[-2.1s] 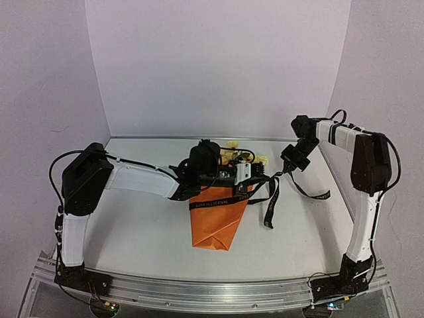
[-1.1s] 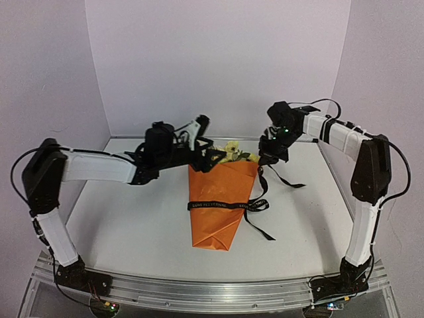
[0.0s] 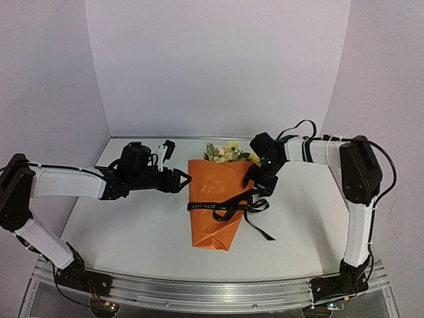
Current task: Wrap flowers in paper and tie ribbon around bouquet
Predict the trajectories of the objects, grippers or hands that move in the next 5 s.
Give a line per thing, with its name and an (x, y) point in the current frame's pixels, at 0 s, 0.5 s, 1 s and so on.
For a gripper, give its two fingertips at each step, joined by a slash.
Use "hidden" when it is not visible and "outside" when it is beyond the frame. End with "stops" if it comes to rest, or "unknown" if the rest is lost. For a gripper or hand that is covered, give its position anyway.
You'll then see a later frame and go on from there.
left gripper: (191, 178)/(187, 183) (191, 180)/(187, 185) (190, 185)/(186, 190) (191, 185)/(187, 190) (194, 186)/(190, 191) (196, 201)/(186, 207) (199, 210)/(195, 214) (200, 206)/(197, 209) (200, 199)/(198, 202) (203, 191)/(201, 194) (205, 193)/(202, 195)
right gripper: (244, 187)/(260, 197) (246, 191)/(256, 200) (247, 187)/(254, 195) (250, 187)/(255, 193) (253, 186)/(256, 190) (242, 154)/(245, 157) (224, 138)/(226, 142) (216, 162)/(219, 166) (210, 191)/(213, 195) (214, 211)/(217, 215) (225, 198)/(231, 202)

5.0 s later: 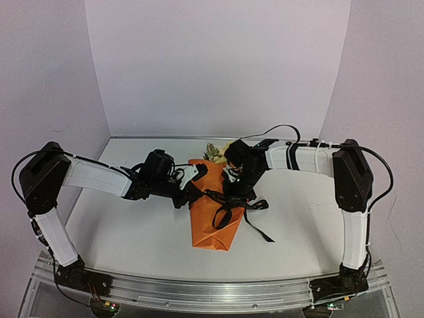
left gripper: (205, 193)/(202, 195) (205, 194)/(203, 197) (206, 201)/(204, 203) (208, 198)/(205, 202) (206, 181)/(197, 189) (205, 177)/(191, 187) (210, 189)/(192, 198) (211, 194)/(196, 201) (208, 191)/(204, 194) (205, 184)/(203, 186) (191, 177)/(189, 180)
right gripper: (225, 198)/(231, 202) (217, 195)/(225, 200) (218, 200)/(224, 206) (224, 198)/(231, 204) (239, 196)/(246, 202) (259, 193)/(263, 204) (263, 195)/(267, 207) (262, 203)/(267, 215) (256, 217)/(264, 229) (250, 225)/(258, 235) (260, 225)/(265, 231)

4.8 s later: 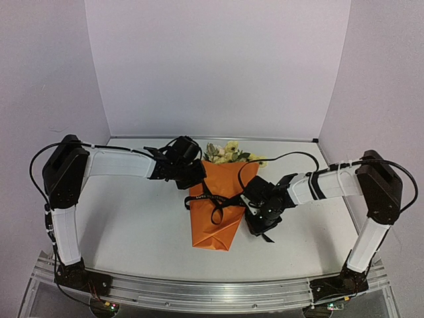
black printed ribbon: (225, 202) (224, 201) (216, 197) (211, 196) (213, 198) (219, 200) stops
left gripper: (204, 180)/(201, 182) (171, 174)/(169, 177) (138, 172)/(136, 175) (119, 177)/(117, 179) (117, 180)/(111, 188) (120, 180)/(105, 198) (147, 172)/(136, 188) (175, 184)/(161, 194) (185, 198)/(170, 205) (186, 196)/(181, 200) (184, 189)/(182, 192)
right gripper: (251, 229)/(257, 236) (273, 219)/(278, 224) (300, 211)/(303, 213) (323, 204)/(326, 206) (326, 201)/(333, 204) (318, 200)/(332, 204) (299, 199)/(318, 200) (274, 200)/(288, 205) (263, 204)/(276, 214) (258, 210)/(271, 219) (251, 213)/(264, 220)

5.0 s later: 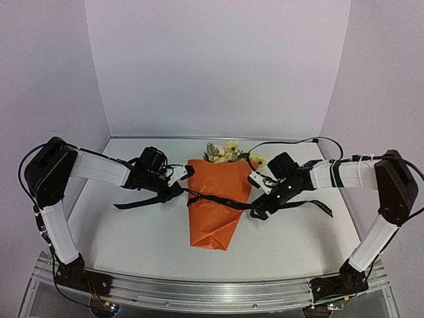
black printed ribbon: (221, 201) (220, 199) (219, 198) (217, 198) (215, 198) (215, 198) (214, 193) (214, 193) (211, 194) (205, 196) (197, 200)
left gripper: (184, 189)/(182, 192) (184, 184)/(182, 187) (183, 178)/(181, 181) (179, 179)/(177, 182) (175, 181)/(173, 184) (176, 179)/(174, 182) (177, 178)/(175, 182) (174, 176)/(172, 180) (153, 181)/(151, 185) (129, 189)/(128, 192) (125, 193)/(123, 197)
right gripper: (251, 213)/(264, 220) (248, 210)/(260, 217) (245, 207)/(255, 214) (248, 205)/(257, 212) (250, 206)/(258, 213) (242, 212)/(253, 220) (240, 207)/(252, 215) (249, 203)/(259, 212) (270, 200)/(277, 208) (294, 200)/(297, 207) (305, 207)/(308, 213)

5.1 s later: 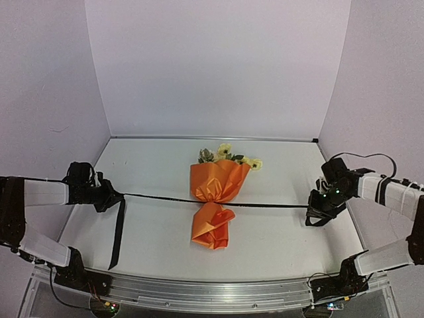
orange paper-wrapped bouquet: (218, 191) (219, 199) (215, 197) (215, 197) (215, 197) (215, 197) (215, 197) (215, 197) (211, 195) (206, 192) (202, 189)
black printed ribbon: (195, 201) (197, 211) (197, 208) (204, 209) (213, 211) (221, 213) (221, 213) (221, 212) (219, 212) (217, 212) (214, 212)
left gripper: (125, 194)/(123, 197) (126, 198)/(124, 201) (125, 180)/(121, 185) (141, 187)/(136, 193) (161, 201)/(155, 207) (172, 206)/(168, 210) (174, 209)/(170, 213) (174, 204)/(171, 208) (179, 197)/(175, 202) (187, 191)/(182, 198) (195, 185)/(187, 195)
right gripper: (307, 208)/(310, 214) (308, 221)/(311, 226) (307, 225)/(318, 231) (303, 224)/(320, 229) (298, 222)/(321, 226) (294, 221)/(320, 225) (293, 222)/(317, 225) (295, 220)/(318, 223) (297, 218)/(319, 221) (298, 215)/(320, 218) (299, 213)/(321, 215)

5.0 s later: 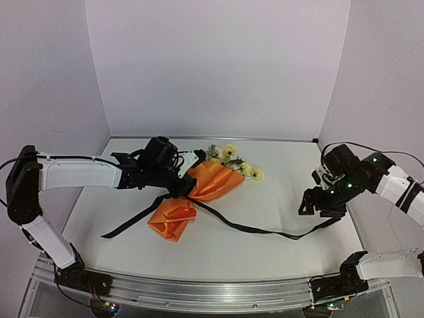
orange paper-wrapped bouquet: (202, 189) (208, 194) (215, 198) (219, 200) (221, 201) (221, 201) (221, 201) (221, 201) (224, 202) stops
black printed ribbon: (214, 212) (225, 213) (235, 213) (237, 213) (235, 213) (235, 213) (235, 213) (235, 213) (230, 213) (219, 211) (216, 210)
left gripper: (195, 185)/(187, 195) (207, 197)/(202, 204) (220, 209)/(216, 213) (223, 207)/(219, 214) (223, 201)/(217, 213) (223, 201)/(217, 213) (223, 203)/(218, 213) (221, 206)/(217, 213) (232, 205)/(224, 213) (244, 211)/(240, 220) (246, 212)/(243, 217)
right gripper: (299, 213)/(321, 215) (292, 216)/(308, 221) (284, 218)/(295, 226) (268, 221)/(279, 229) (260, 223)/(273, 228) (271, 221)/(293, 227) (268, 220)/(292, 231) (279, 224)/(286, 229) (264, 176)/(268, 179) (243, 156)/(246, 159) (233, 160)/(237, 163)

